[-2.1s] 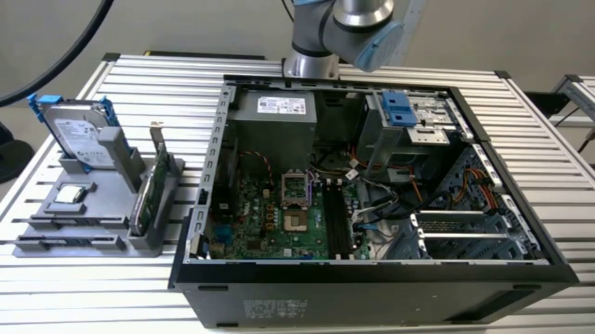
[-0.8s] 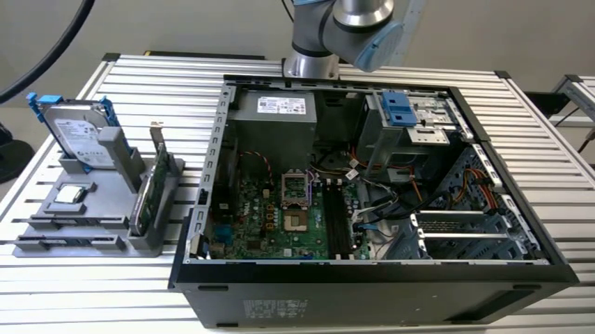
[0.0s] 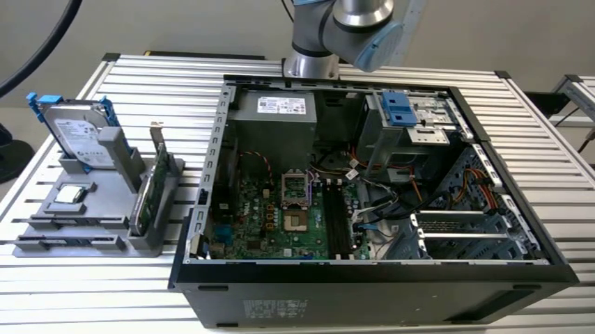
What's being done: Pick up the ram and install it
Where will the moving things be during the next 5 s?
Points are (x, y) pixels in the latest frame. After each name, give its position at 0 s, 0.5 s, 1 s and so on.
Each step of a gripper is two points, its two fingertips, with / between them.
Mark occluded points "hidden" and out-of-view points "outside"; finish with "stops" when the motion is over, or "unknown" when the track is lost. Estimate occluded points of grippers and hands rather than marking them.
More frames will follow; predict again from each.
gripper: (1, 147)/(1, 147) (1, 147)/(1, 147) (0, 148)/(0, 148) outside outside outside outside outside outside outside outside/(8, 114)

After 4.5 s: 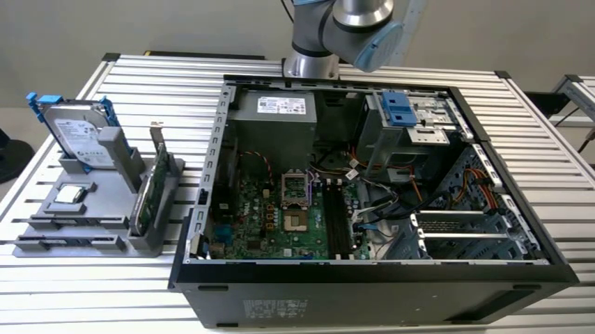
gripper: outside outside/(8, 114) outside/(8, 114) outside/(8, 114) outside/(9, 115) outside/(10, 119) outside/(12, 122) outside/(15, 125) outside/(17, 128) outside/(20, 131) outside/(22, 133)

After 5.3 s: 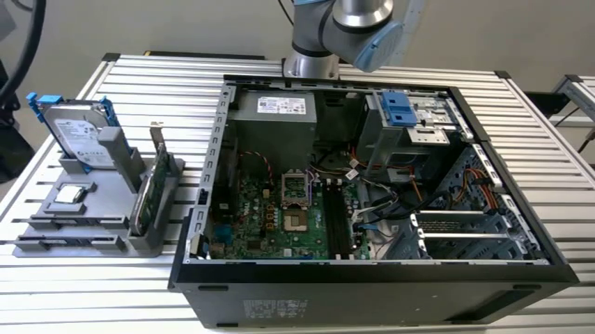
gripper: outside/(23, 135) outside/(25, 137) outside/(28, 140) outside/(30, 142) outside/(32, 145) (0, 204)/(35, 148) (2, 206)/(36, 150) (5, 208)/(38, 152) (7, 210)/(40, 154) (9, 212)/(41, 156) (11, 214)/(43, 158)

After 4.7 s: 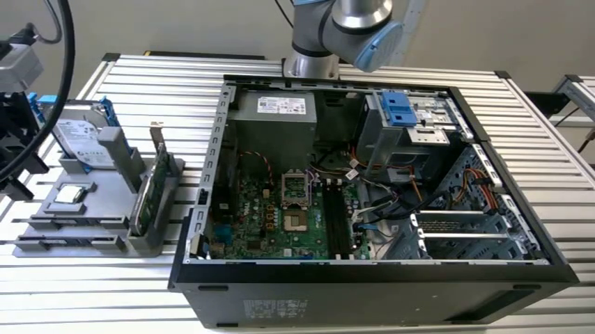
gripper: (10, 213)/(42, 157) (12, 214)/(44, 159) (14, 216)/(45, 161) (16, 218)/(47, 163) (18, 220)/(49, 165) (21, 222)/(51, 167) (23, 224)/(52, 169) (25, 225)/(54, 171) (28, 227)/(56, 173) (31, 229)/(59, 175) (33, 231)/(60, 177)

